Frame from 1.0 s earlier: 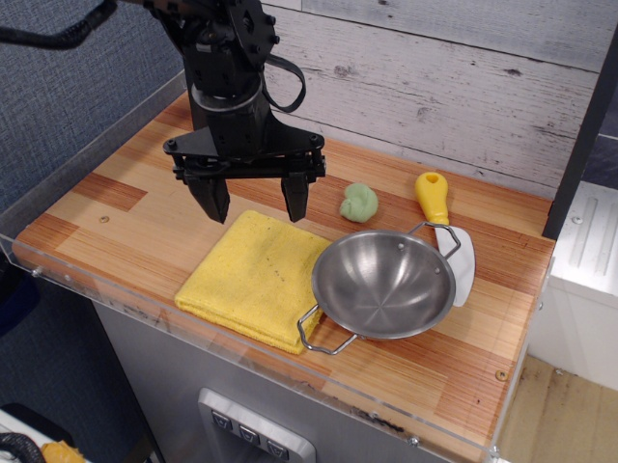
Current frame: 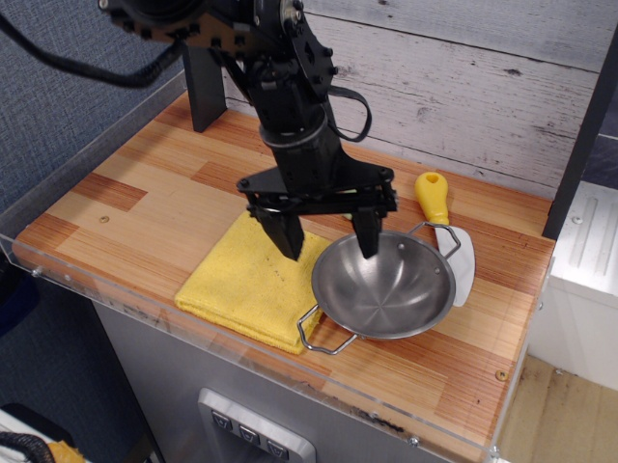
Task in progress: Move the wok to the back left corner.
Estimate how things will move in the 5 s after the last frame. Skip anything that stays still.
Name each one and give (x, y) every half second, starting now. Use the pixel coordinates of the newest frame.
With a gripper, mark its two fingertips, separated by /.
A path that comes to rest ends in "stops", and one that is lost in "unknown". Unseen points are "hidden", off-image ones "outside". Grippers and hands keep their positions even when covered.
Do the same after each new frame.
steel wok with two handles: (383, 286) (383, 286) (379, 285) (362, 247) (346, 210) (330, 172) (268, 144) (225, 137) (202, 143) (197, 149) (190, 151)
black robot gripper: (294, 258)/(370, 257) (287, 286)/(360, 285) (293, 294)/(323, 294) (283, 255)/(308, 254) (273, 215)/(293, 213) (263, 176)/(278, 173) (209, 150)/(223, 147) (171, 148)/(184, 143) (150, 157)/(162, 151) (141, 176)/(163, 166) (127, 188)/(182, 161)

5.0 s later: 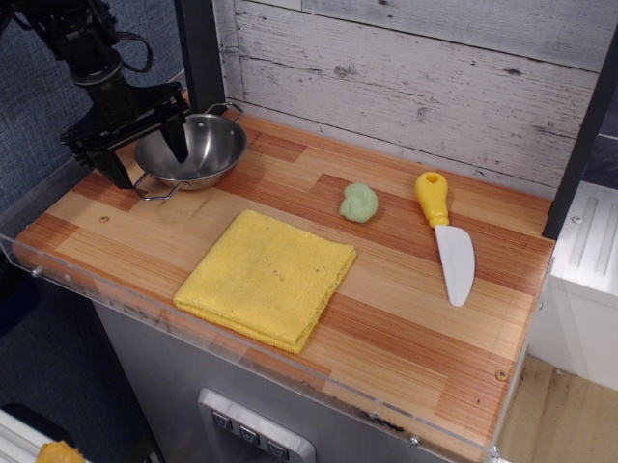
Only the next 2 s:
black robot gripper: (127, 188)/(182, 161) (124, 176)/(187, 151) (119, 141)/(186, 119) (120, 130)/(187, 109) (120, 130)/(187, 109)

